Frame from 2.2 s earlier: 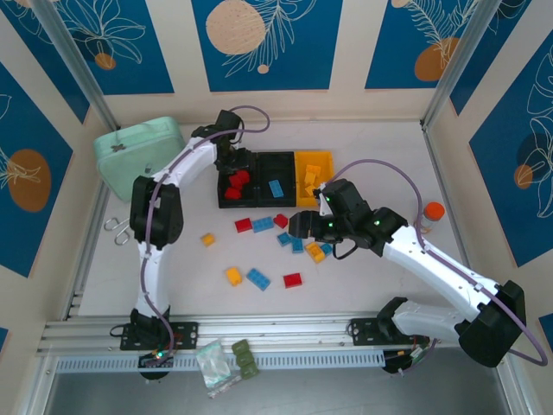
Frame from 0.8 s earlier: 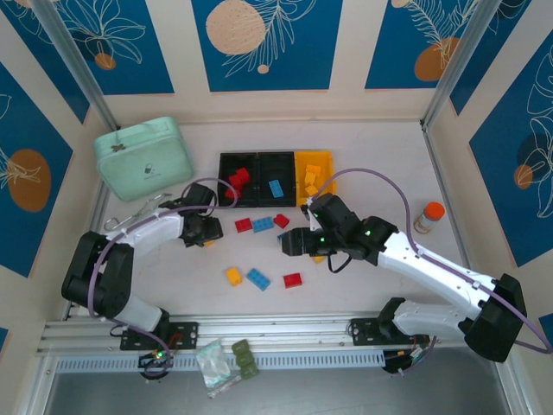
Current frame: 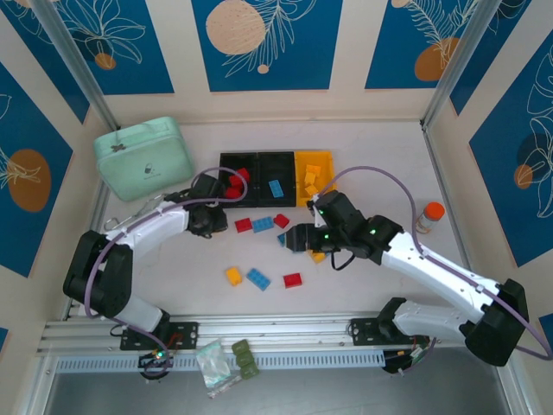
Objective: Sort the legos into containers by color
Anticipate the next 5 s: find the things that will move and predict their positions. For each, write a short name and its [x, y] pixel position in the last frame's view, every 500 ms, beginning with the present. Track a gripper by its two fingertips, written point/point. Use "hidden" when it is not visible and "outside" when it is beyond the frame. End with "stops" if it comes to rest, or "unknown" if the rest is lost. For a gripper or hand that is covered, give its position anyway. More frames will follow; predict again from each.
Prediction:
robot's left gripper: [213, 227]/[221, 226] [257, 203]/[265, 203] [296, 185]/[303, 186] [310, 181]/[317, 181] [314, 185]/[326, 185] [313, 187]/[328, 188] [280, 218]/[295, 220] [236, 260]/[251, 259] stops
robot's right gripper: [290, 240]/[309, 239] [322, 229]/[340, 233] [335, 234]/[352, 241] [342, 237]/[359, 246] [342, 238]/[359, 247] [341, 239]/[358, 247] [331, 248]/[350, 255] [303, 240]/[322, 242] [289, 240]/[307, 239] [293, 245]/[304, 244] [296, 240]/[304, 238]

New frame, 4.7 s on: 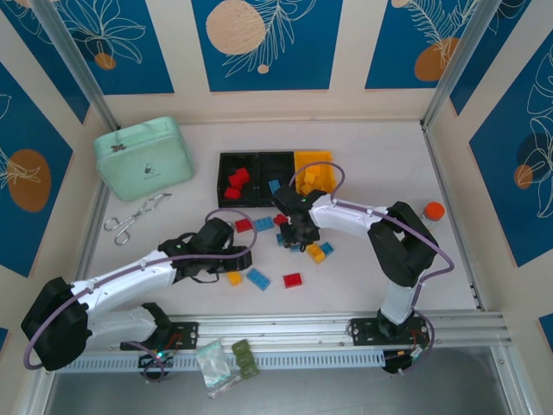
long blue lego brick: [295, 241] [296, 227] [284, 191] [280, 177] [279, 176] [283, 176] hidden [283, 176] stops
robot's left gripper: [232, 262]/[248, 259] [234, 257]/[250, 254] [234, 237]/[249, 233] [233, 238]/[248, 234] [232, 240]/[247, 236] [231, 241]/[246, 236] [227, 242]/[244, 237] [230, 227]/[251, 222] [227, 223]/[251, 218] [231, 222]/[252, 217] [229, 227]/[243, 223]
robot's right gripper: [292, 243]/[301, 242] [294, 229]/[302, 227] [282, 191]/[289, 190] [279, 175]/[286, 174] [276, 176]/[285, 175] [272, 175]/[285, 172] [280, 178]/[296, 176] [297, 226]/[317, 224] [305, 238]/[324, 237] stops

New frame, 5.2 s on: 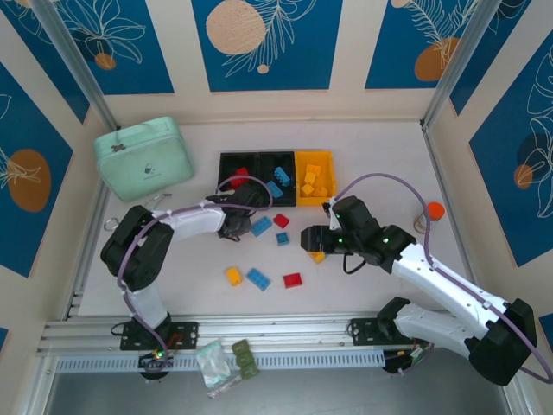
yellow lego brick: [233, 276] [233, 276] [233, 276] [233, 276] [233, 276] [233, 276] [233, 276] [233, 276] [232, 278] [240, 264] [254, 239]
robot's left gripper: [227, 228]/[240, 225] [226, 214]/[238, 211] [231, 182]/[243, 180] [235, 186]/[247, 184] [233, 186]/[248, 183] [231, 188]/[247, 185] [225, 214]/[242, 212] [221, 266]/[241, 263] [221, 277]/[240, 273] [227, 274]/[235, 272] [251, 234]/[260, 233]
robot's right gripper: [304, 239]/[323, 239] [296, 244]/[315, 243] [288, 242]/[307, 240] [286, 238]/[305, 236] [285, 237]/[304, 235] [285, 238]/[303, 236] [287, 241]/[306, 237] [289, 256]/[307, 250] [290, 257]/[308, 251] [289, 257]/[308, 252] [305, 243]/[324, 242]

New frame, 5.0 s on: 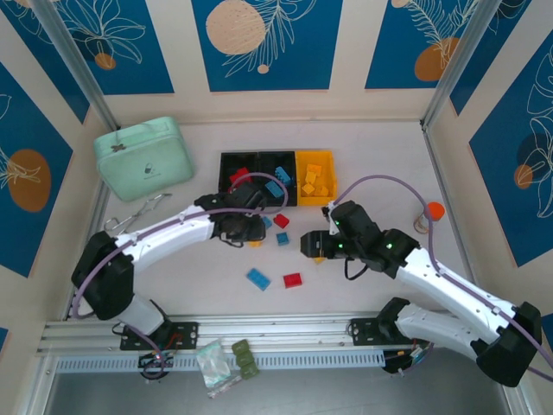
yellow lego brick: [254, 239] [288, 205] [311, 184] [317, 182] stops
long yellow lego brick: [314, 252] [314, 252] [314, 252] [314, 252] [314, 252] [314, 252] [314, 252] [314, 252] [314, 254] [313, 260] [312, 264]
robot's left gripper: [251, 235]/[259, 234] [287, 198]/[295, 198] [309, 179]/[317, 180] [314, 174]/[322, 174] [312, 172]/[328, 172] [298, 177]/[315, 178] [249, 229]/[266, 230] [231, 250]/[249, 249] stops
robot's right gripper: [305, 243]/[324, 242] [330, 231]/[349, 236] [336, 237]/[355, 243] [341, 239]/[360, 246] [342, 239]/[360, 247] [335, 245]/[354, 251] [315, 243]/[334, 246] [300, 236]/[319, 235] [297, 248]/[316, 245] [298, 259]/[315, 253] [306, 260]/[314, 256]

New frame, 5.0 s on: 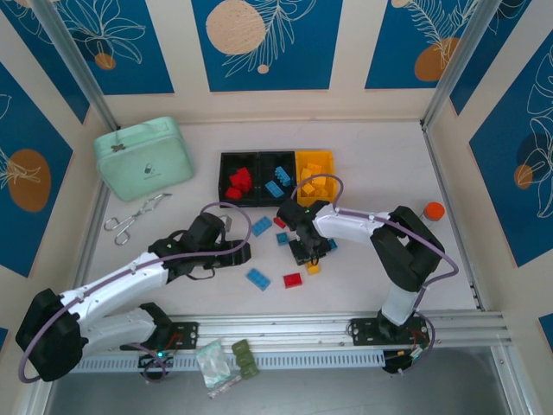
long yellow lego brick: [312, 264] [305, 238] [314, 188] [314, 168] stops
robot's left gripper: [230, 255]/[247, 252] [234, 249]/[251, 247] [244, 233]/[260, 230] [244, 234]/[260, 231] [243, 233]/[260, 230] [237, 244]/[254, 241] [237, 267]/[257, 266] [245, 287]/[267, 285] [259, 269]/[278, 270] [260, 268]/[273, 272] [260, 267]/[268, 269]
robot's right gripper: [306, 260]/[314, 256] [300, 234]/[308, 231] [309, 185]/[318, 184] [312, 162]/[320, 162] [309, 160]/[324, 160] [308, 163]/[326, 163] [321, 213]/[339, 215] [328, 226]/[345, 229] [330, 243]/[347, 247] [317, 272]/[332, 274] [318, 273]/[333, 276]

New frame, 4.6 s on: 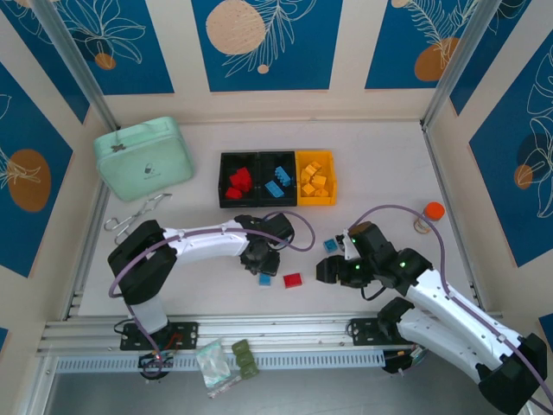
long blue lego brick: [264, 275] [260, 275] [259, 255] [260, 223] [265, 200] [275, 192] [283, 186] stops
robot's left gripper: [260, 268]/[270, 271] [258, 266]/[270, 269] [258, 268]/[265, 270] [254, 233]/[261, 234] [263, 186]/[270, 187] [272, 175]/[278, 175] [276, 179]/[289, 179] [267, 178]/[282, 177] [249, 221]/[264, 221] [240, 239]/[256, 237] [240, 240]/[256, 237]
robot's right gripper: [318, 274]/[333, 276] [318, 273]/[332, 276] [318, 272]/[333, 275] [316, 269]/[330, 272] [311, 255]/[326, 258] [311, 249]/[326, 253] [315, 250]/[329, 254] [323, 251]/[341, 256] [326, 242]/[348, 246] [322, 241]/[342, 242] [323, 243]/[332, 243]

